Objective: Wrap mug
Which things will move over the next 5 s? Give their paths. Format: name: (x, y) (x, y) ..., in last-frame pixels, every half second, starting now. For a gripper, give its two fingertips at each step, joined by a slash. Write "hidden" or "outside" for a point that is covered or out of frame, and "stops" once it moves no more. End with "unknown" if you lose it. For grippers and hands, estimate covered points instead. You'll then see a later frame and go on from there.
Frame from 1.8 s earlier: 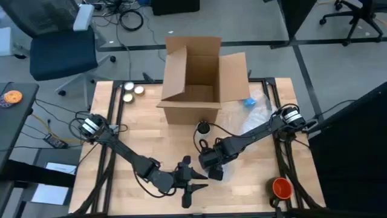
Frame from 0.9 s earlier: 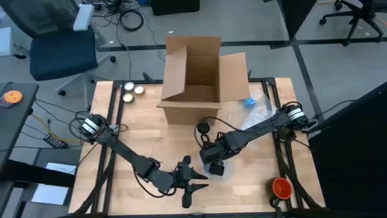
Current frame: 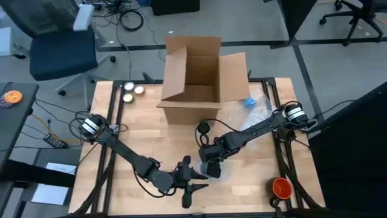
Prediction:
bubble-wrapped bundle: (215, 168) (214, 168) (214, 168) (213, 169) (211, 169) (212, 165) (215, 156) (218, 147) (212, 94) (202, 74) (195, 79)
right gripper: (212, 161)/(215, 168) (212, 161)/(215, 168) (213, 161)/(215, 168) (211, 163)/(213, 169) (209, 164)/(210, 170) (210, 160)/(212, 167) (216, 149)/(218, 155) (224, 137)/(224, 142) (220, 91)/(218, 96) (209, 73)/(206, 78) (198, 78)/(197, 82)

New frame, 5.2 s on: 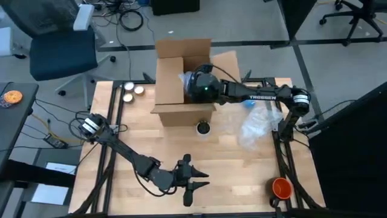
bubble-wrapped bundle: (193, 84) (190, 91) (192, 101) (194, 110) (205, 113) (210, 114) (203, 114) (198, 114) stops
open cardboard box: (193, 82) (191, 92) (195, 95) (198, 97) (211, 96) (216, 96) (208, 98) (205, 93) stops
small plant in white pot: (203, 129) (204, 139) (205, 142) (205, 145) stops
left gripper: (209, 176)/(210, 182) (210, 171)/(212, 178) (211, 169)/(212, 176) (212, 168)/(213, 174) (211, 168)/(211, 174) (197, 162)/(198, 168) (165, 146)/(167, 152) (161, 150)/(164, 156) (152, 167)/(153, 174) (152, 163)/(153, 169) (153, 162)/(154, 168)
right gripper: (194, 83)/(193, 88) (195, 90)/(194, 95) (197, 98)/(196, 103) (198, 107)/(198, 112) (207, 109)/(207, 114) (210, 110)/(210, 115) (201, 110)/(201, 116) (196, 107)/(195, 118) (197, 99)/(195, 111) (210, 110)/(207, 124) (222, 124)/(219, 139)

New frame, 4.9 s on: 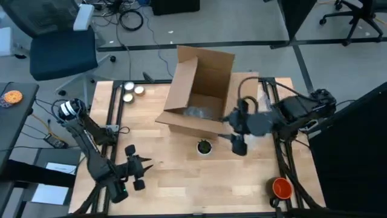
bubble-wrapped bundle: (198, 114) (198, 114) (198, 114) (197, 114) (195, 114) (191, 114) (187, 114) (184, 114) stops
open cardboard box: (206, 93) (206, 93) (206, 93) (205, 93) (203, 93) (199, 93) (196, 93) (193, 93) stops
small plant in white pot: (204, 148) (204, 148) (204, 148) (204, 148) (202, 148) (196, 148) (186, 151) (175, 154) (170, 148) (165, 143) (161, 138)
left gripper: (152, 159)/(153, 165) (159, 175)/(160, 181) (165, 184)/(165, 190) (168, 181)/(168, 187) (169, 179)/(170, 185) (171, 178)/(172, 183) (174, 175)/(175, 181) (175, 171)/(176, 177) (177, 165)/(179, 170) (179, 158)/(181, 163) (173, 150)/(177, 155)
right gripper: (220, 119)/(218, 134) (229, 144)/(226, 156) (229, 156)/(225, 164) (218, 152)/(215, 156) (210, 151)/(208, 155) (203, 150)/(201, 154) (195, 148)/(194, 152) (188, 146)/(186, 148) stops

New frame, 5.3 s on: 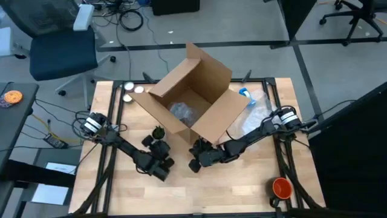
bubble-wrapped bundle: (183, 114) (183, 114) (182, 111) (182, 110) (181, 109) (181, 109) (181, 107) (181, 107) (183, 107) (185, 105) (187, 103)
open cardboard box: (192, 93) (192, 93) (191, 90) (191, 89) (190, 88) (190, 88) (189, 85) (190, 86) (192, 86) (193, 84) (195, 82)
small plant in white pot: (159, 134) (156, 131) (156, 131) (151, 129) (145, 127) (141, 125) stops
left gripper: (164, 144)/(169, 148) (157, 145)/(163, 150) (161, 147)/(164, 152) (157, 141)/(160, 146) (151, 134)/(156, 137) (148, 135)/(154, 138) (157, 153)/(161, 157) (170, 167)/(172, 173) (175, 173)/(177, 179) (180, 178)/(181, 184) (184, 182)/(185, 189)
right gripper: (190, 148)/(189, 151) (189, 150)/(187, 153) (187, 145)/(185, 148) (187, 144)/(185, 146) (186, 144)/(185, 146) (186, 141)/(184, 143) (184, 133)/(182, 136) (187, 132)/(185, 136) (200, 134)/(198, 137) (216, 132)/(215, 135) (231, 131)/(233, 133)

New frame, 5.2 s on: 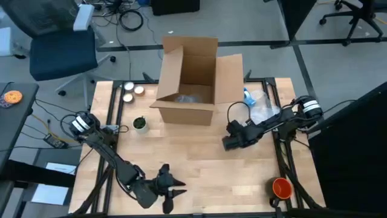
clear bubble wrap sheet: (253, 119) (237, 132) (221, 144) (207, 154) (201, 152) (200, 152) (200, 152) (200, 153) (199, 161) (198, 169) (196, 166)
left gripper: (186, 184)/(187, 191) (187, 185)/(188, 192) (189, 186)/(190, 193) (190, 187)/(191, 194) (190, 187)/(191, 194) (192, 177)/(194, 183) (189, 173)/(191, 178) (187, 174)/(189, 180) (179, 179)/(181, 183) (177, 178)/(179, 181) (181, 172)/(183, 176)
right gripper: (238, 131)/(239, 133) (223, 144)/(223, 146) (207, 157)/(207, 160) (197, 168)/(195, 171) (204, 172)/(203, 175) (208, 167)/(205, 172) (208, 165)/(208, 170) (221, 158)/(221, 162) (229, 166)/(229, 168) (224, 179)/(223, 184) (219, 170)/(217, 178)

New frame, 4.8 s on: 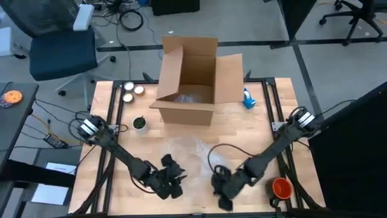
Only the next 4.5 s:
clear bubble wrap sheet: (198, 169) (193, 161) (190, 156) (188, 157) (198, 157) (202, 157) (200, 157) (198, 156) stops
left gripper: (185, 170)/(187, 176) (175, 174)/(176, 177) (164, 173)/(165, 174) (163, 176)/(164, 179) (158, 179)/(159, 182) (171, 184)/(172, 190) (166, 176)/(168, 182) (156, 166)/(158, 170) (150, 163)/(152, 165) (148, 169)/(150, 171)
right gripper: (216, 183)/(214, 193) (223, 151)/(222, 155) (227, 135)/(226, 138) (211, 149)/(211, 156) (219, 139)/(221, 143) (219, 135)/(221, 139) (219, 140)/(219, 143) (220, 145)/(217, 147) (225, 146)/(223, 148) (227, 149)/(225, 151)

